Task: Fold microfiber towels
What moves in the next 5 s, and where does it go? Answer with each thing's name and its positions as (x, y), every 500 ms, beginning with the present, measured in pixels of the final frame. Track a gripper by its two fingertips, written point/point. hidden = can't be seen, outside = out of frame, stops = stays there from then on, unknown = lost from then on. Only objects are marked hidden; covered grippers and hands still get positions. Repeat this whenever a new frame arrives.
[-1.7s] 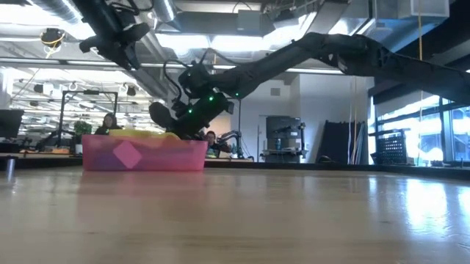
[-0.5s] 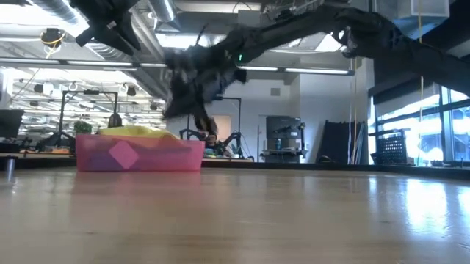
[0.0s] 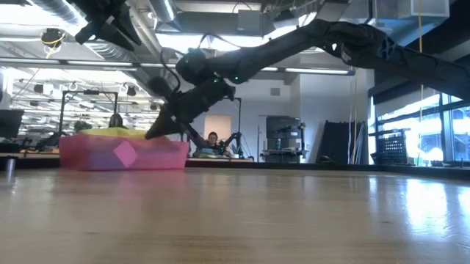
pink plastic bin: (123, 153) (123, 153) (123, 153) (123, 153) (125, 153) (148, 153) (165, 154) (170, 154) (175, 155) (162, 154) (144, 154)
yellow microfiber towel: (123, 136) (123, 136) (123, 136) (123, 136) (125, 136) (153, 137) (174, 137) (181, 138) (187, 138) (176, 139) (159, 138)
robot's left gripper: (136, 50)/(142, 45) (117, 63)/(123, 58) (114, 104)/(122, 99) (85, 144)/(93, 141) (60, 157)/(72, 157) (69, 150)/(81, 150) (127, 125)/(137, 122) (127, 156)/(136, 156) (152, 107)/(159, 103) (150, 58)/(155, 52) (143, 58)/(149, 52)
robot's right gripper: (145, 135)/(146, 136) (150, 103)/(151, 103) (191, 51)/(192, 52) (230, 19)/(231, 20) (233, 25)/(234, 26) (237, 27)/(238, 29) (243, 32)/(244, 33) (263, 63)/(264, 64) (248, 108)/(249, 108) (230, 149)/(231, 149) (200, 146)/(200, 146)

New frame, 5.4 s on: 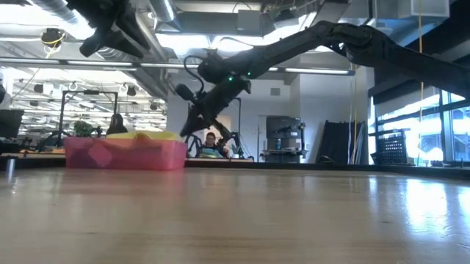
robot's left gripper: (144, 57)/(150, 50) (146, 53)/(152, 46) (154, 41)/(159, 33) (137, 40)/(140, 34) (119, 54)/(119, 54) (124, 60)/(124, 60) (123, 49)/(123, 49) (121, 56)/(121, 56) stops
robot's right gripper: (181, 134)/(181, 134) (171, 127)/(171, 127) (205, 81)/(205, 81) (267, 78)/(267, 78) (325, 80)/(325, 81) (363, 59)/(363, 61) (366, 64)/(366, 65) (377, 58)/(376, 59) (378, 62)/(377, 64) (369, 86)/(367, 87) (366, 92)/(365, 93)

